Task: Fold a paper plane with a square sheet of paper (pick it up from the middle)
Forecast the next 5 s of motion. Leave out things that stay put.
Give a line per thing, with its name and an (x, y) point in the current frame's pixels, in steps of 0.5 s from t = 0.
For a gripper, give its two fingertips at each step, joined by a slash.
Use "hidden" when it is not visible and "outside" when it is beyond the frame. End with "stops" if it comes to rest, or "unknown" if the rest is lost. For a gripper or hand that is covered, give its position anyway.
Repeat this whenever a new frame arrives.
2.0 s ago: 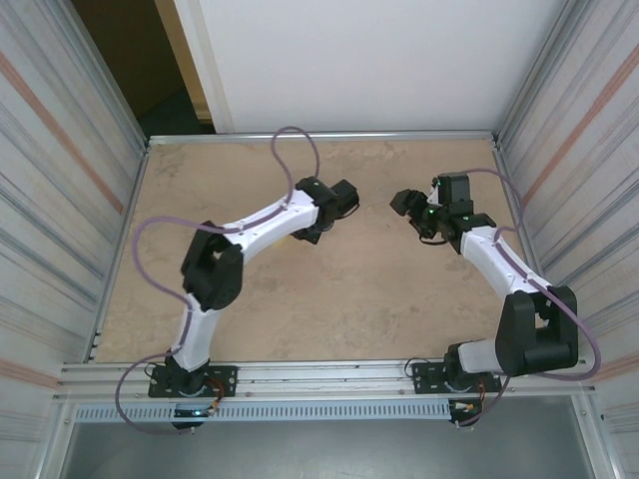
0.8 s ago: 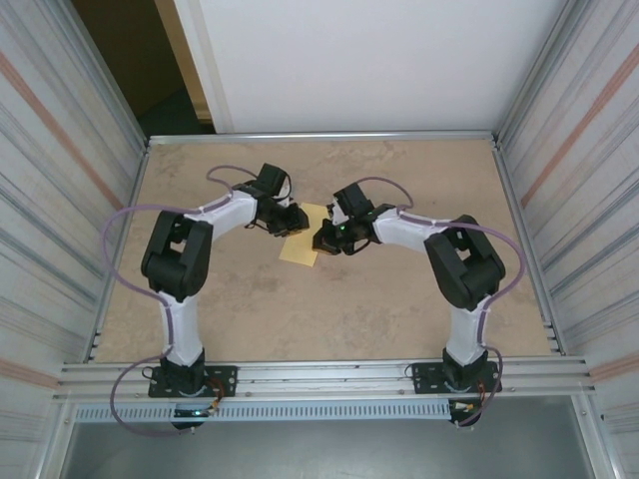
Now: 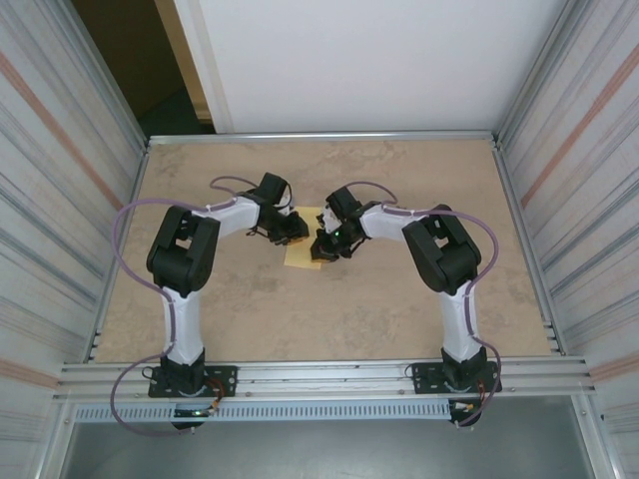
robot's left gripper: (302, 239)/(307, 237) (305, 246)/(310, 244) (306, 246)/(311, 244) (292, 239)/(304, 234) (288, 255)/(297, 250) (287, 255)/(297, 249) (290, 261)/(298, 255) (293, 263)/(300, 257) (301, 257)/(307, 253) (301, 254)/(302, 253) (302, 249)/(302, 249)
robot's right gripper: (313, 260)/(314, 260) (325, 266)/(327, 266) (320, 259)/(322, 259) (321, 263)/(322, 263) (319, 263)/(321, 263) (312, 240)/(315, 242) (316, 245)/(319, 246) (316, 245)/(319, 246) (316, 245)/(319, 246) (315, 243)/(321, 246) (332, 230)/(349, 230)

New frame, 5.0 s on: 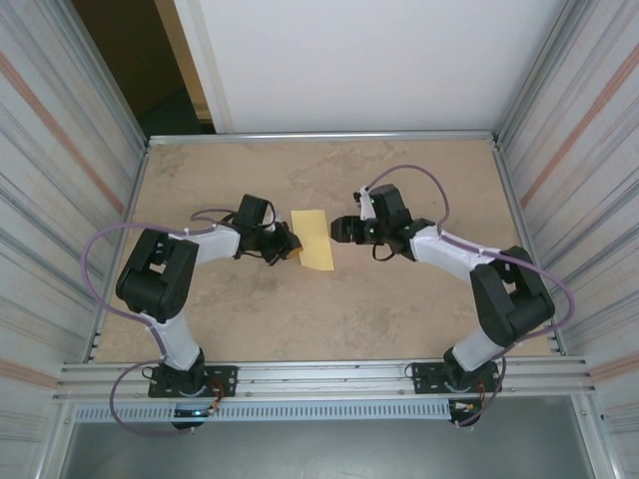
yellow sheet of paper: (313, 239) (313, 239) (313, 239) (313, 239) (313, 239) (310, 246) (308, 252) (307, 257) stops
robot's left gripper: (302, 249)/(302, 249) (305, 247)/(305, 247) (305, 248)/(306, 247) (305, 248)/(306, 247) (304, 249)/(306, 247) (287, 236)/(291, 231) (303, 245)/(305, 244) stops
robot's right gripper: (332, 230)/(349, 229) (308, 259)/(322, 245) (306, 265)/(317, 248) (312, 261)/(318, 250) (311, 261)/(312, 259) (311, 273)/(312, 273) (310, 278)/(311, 278) (313, 267)/(313, 267) stops

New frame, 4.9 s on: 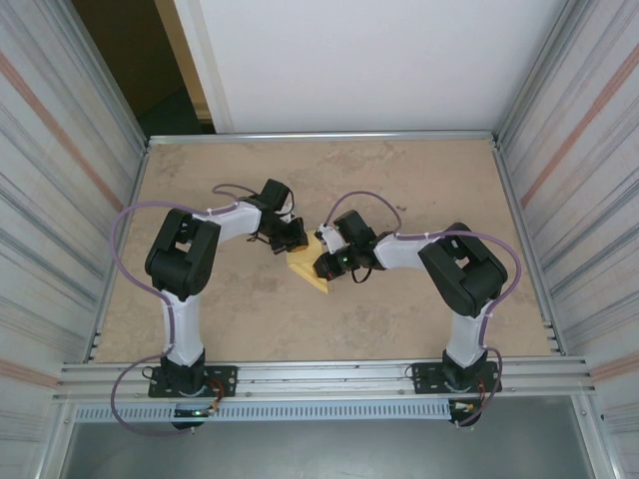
robot's left gripper: (307, 247)/(307, 247) (306, 245)/(308, 244) (292, 251)/(297, 248) (300, 245)/(303, 243) (297, 249)/(300, 248) (298, 248)/(300, 247) (298, 248)/(300, 247) (299, 247)/(301, 246) (298, 239)/(302, 237) (308, 264)/(311, 262) (308, 266)/(310, 265)

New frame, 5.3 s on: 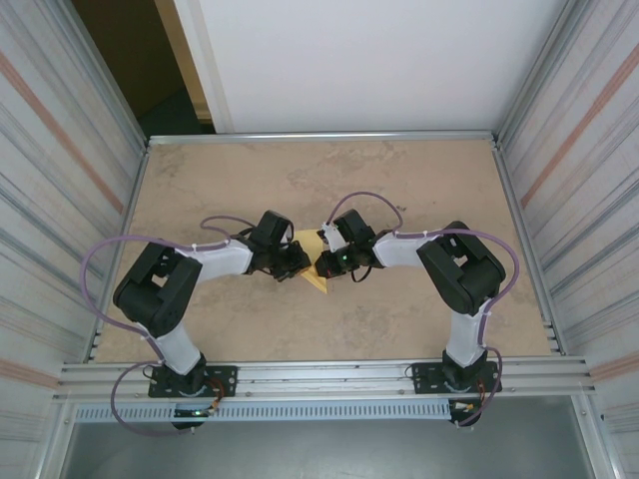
robot's right gripper: (317, 270)/(317, 270) (316, 270)/(316, 269) (316, 269)/(317, 269) (325, 250)/(336, 251) (320, 266)/(321, 266) (312, 272)/(313, 272) (314, 277)/(314, 277) (316, 280)/(316, 280) (316, 282)/(317, 282) (319, 282)/(320, 282) (323, 284)/(323, 284)

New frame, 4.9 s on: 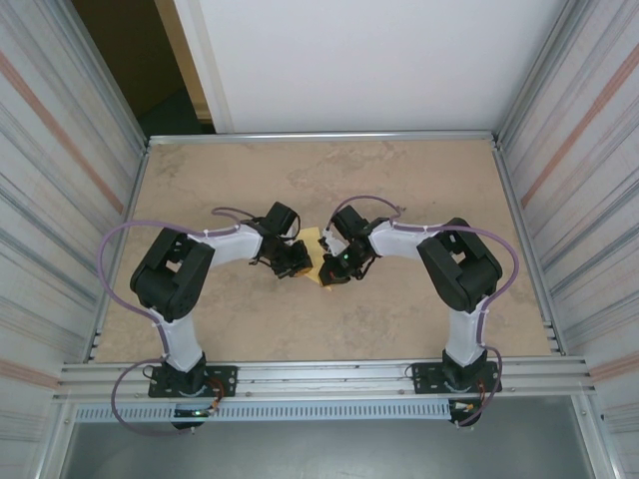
robot's left gripper: (307, 271)/(309, 270) (307, 271)/(309, 270) (307, 271)/(309, 270) (308, 271)/(310, 270) (308, 271)/(310, 270) (310, 261)/(312, 261) (318, 271)/(318, 271) (314, 272)/(314, 271) (296, 261)/(296, 261) (277, 255)/(278, 254) (305, 263)/(306, 263)
robot's right gripper: (322, 284)/(322, 284) (323, 284)/(323, 284) (326, 287)/(327, 287) (334, 290)/(335, 290) (322, 283)/(322, 283) stops

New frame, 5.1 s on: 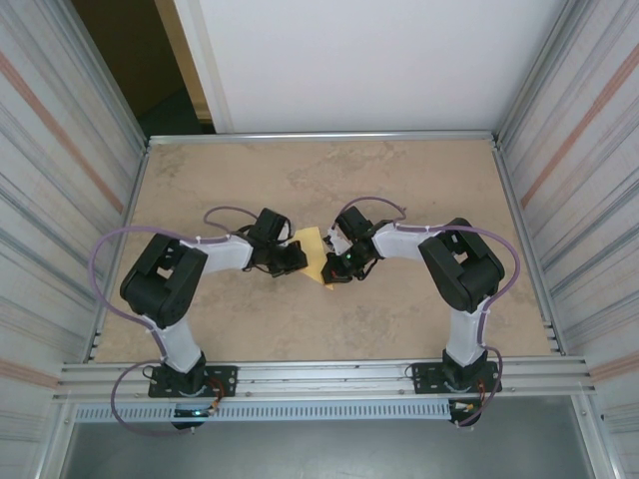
robot's left gripper: (305, 265)/(306, 265) (306, 264)/(306, 264) (306, 263)/(306, 263) (305, 264)/(306, 264) (303, 242)/(311, 238) (276, 260)/(288, 251) (280, 262)/(291, 253) (290, 263)/(297, 256) (291, 262)/(297, 256) stops
robot's right gripper: (324, 282)/(325, 282) (321, 275)/(322, 275) (318, 274)/(318, 274) (339, 289)/(340, 289) (339, 252)/(346, 251) (315, 263)/(322, 262) (318, 258)/(323, 259) stops

